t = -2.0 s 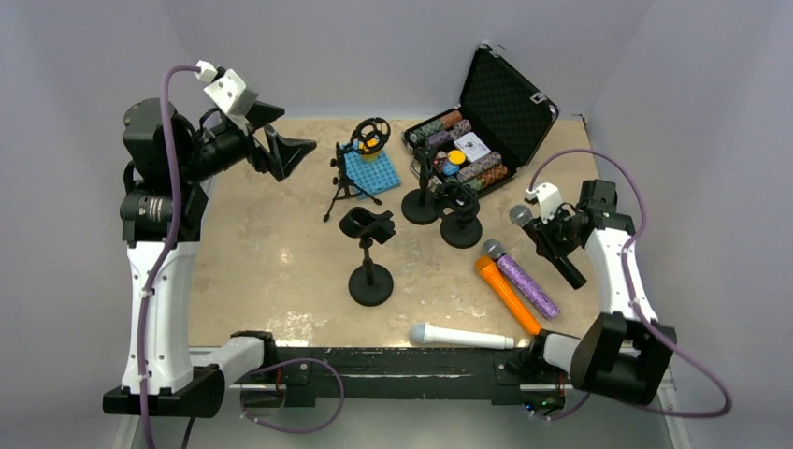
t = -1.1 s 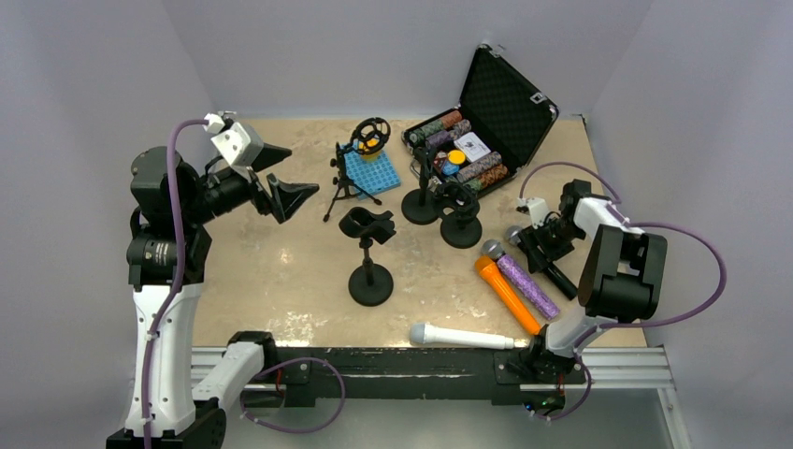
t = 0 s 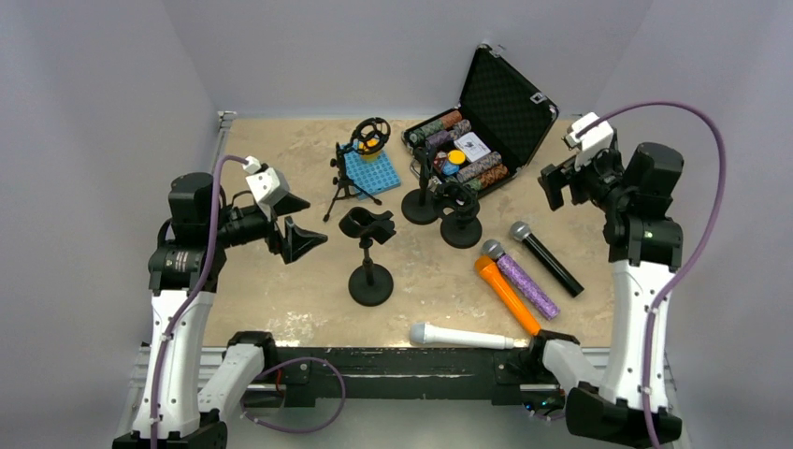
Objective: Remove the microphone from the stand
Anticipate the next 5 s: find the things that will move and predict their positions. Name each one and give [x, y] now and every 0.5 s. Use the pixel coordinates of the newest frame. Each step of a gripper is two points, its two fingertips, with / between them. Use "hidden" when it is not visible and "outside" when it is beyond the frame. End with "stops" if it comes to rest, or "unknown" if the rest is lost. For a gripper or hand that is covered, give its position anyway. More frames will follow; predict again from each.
black round-base microphone stand: [368, 257] [368, 257] [368, 257] [367, 255] [373, 257] [382, 263] [388, 269] [382, 267] [375, 242] [376, 252] [378, 271]
robot's left gripper: [310, 204]/[327, 235] [323, 228]/[334, 252] [325, 233]/[335, 258] [324, 232]/[335, 257] [347, 235]/[350, 260] [376, 250]/[372, 269] [392, 257]/[385, 275] [393, 268]/[390, 277] [373, 242]/[377, 251] [362, 232]/[375, 257] [387, 262]/[383, 281]
robot's right gripper: [538, 178]/[575, 154] [408, 218]/[408, 174] [366, 240]/[362, 202] [355, 231]/[355, 213] [378, 225]/[378, 207] [404, 241]/[400, 221] [419, 251]/[413, 230] [419, 248]/[414, 228] [405, 221]/[411, 209] [403, 223]/[406, 210] [428, 260]/[420, 241]

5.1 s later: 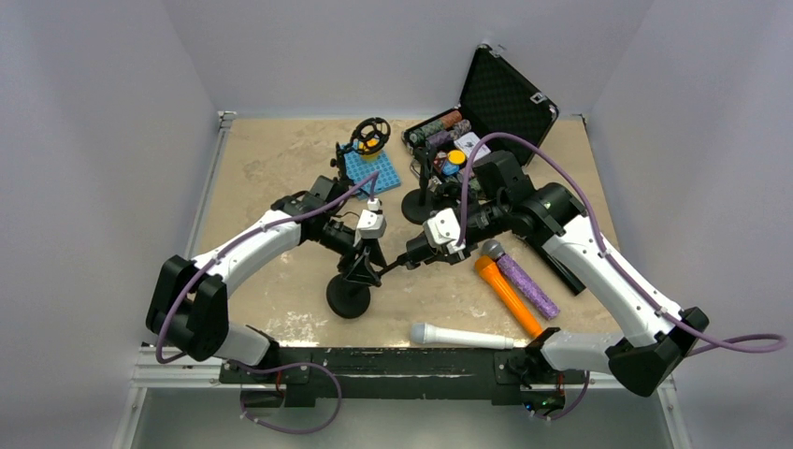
black round-base microphone stand: [378, 275] [373, 251] [371, 246] [374, 277] [368, 267] [369, 246] [377, 264] [382, 275] [380, 266] [373, 248] [375, 258]
robot's left gripper: [386, 267]/[381, 284] [373, 257]/[374, 265] [360, 243]/[371, 264] [379, 260]/[375, 286] [374, 277]/[372, 284] [363, 241]/[373, 256] [362, 246]/[363, 273] [383, 264]/[376, 283] [381, 271]/[379, 278] [368, 251]/[372, 259] [373, 252]/[373, 276]
robot's right gripper: [426, 258]/[418, 238] [416, 238]/[415, 221] [410, 219]/[415, 211] [430, 265]/[424, 246] [425, 259]/[421, 240] [413, 219]/[419, 215] [433, 249]/[433, 235] [425, 247]/[422, 232] [424, 239]/[424, 225] [424, 219]/[430, 214] [430, 234]/[432, 224]

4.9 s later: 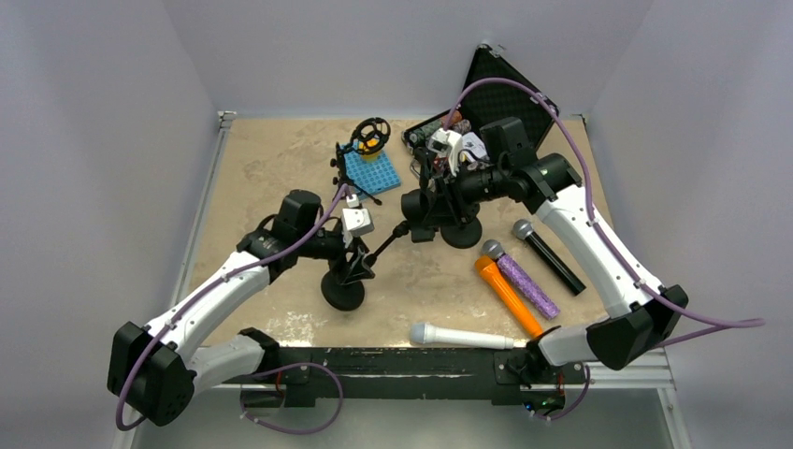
black round-base microphone stand: [374, 252] [379, 276] [380, 264] [388, 254] [383, 259] [380, 262] [377, 264] [374, 264] [370, 264] [367, 265] [365, 270]
robot's left gripper: [368, 251]/[374, 274] [377, 269]/[373, 287] [380, 270]/[380, 278] [385, 244]/[393, 262] [365, 217]/[378, 252] [371, 175]/[390, 201] [361, 211]/[381, 230] [314, 221]/[347, 231] [309, 204]/[342, 219] [332, 201]/[357, 226] [338, 233]/[361, 250]
robot's right gripper: [424, 224]/[428, 218] [436, 254]/[435, 241] [426, 230]/[428, 220] [419, 224]/[423, 214] [410, 232]/[413, 221] [402, 235]/[403, 223] [392, 238]/[393, 226] [373, 241]/[372, 228] [370, 238]/[369, 226] [362, 236]/[361, 224] [363, 246]/[361, 234]

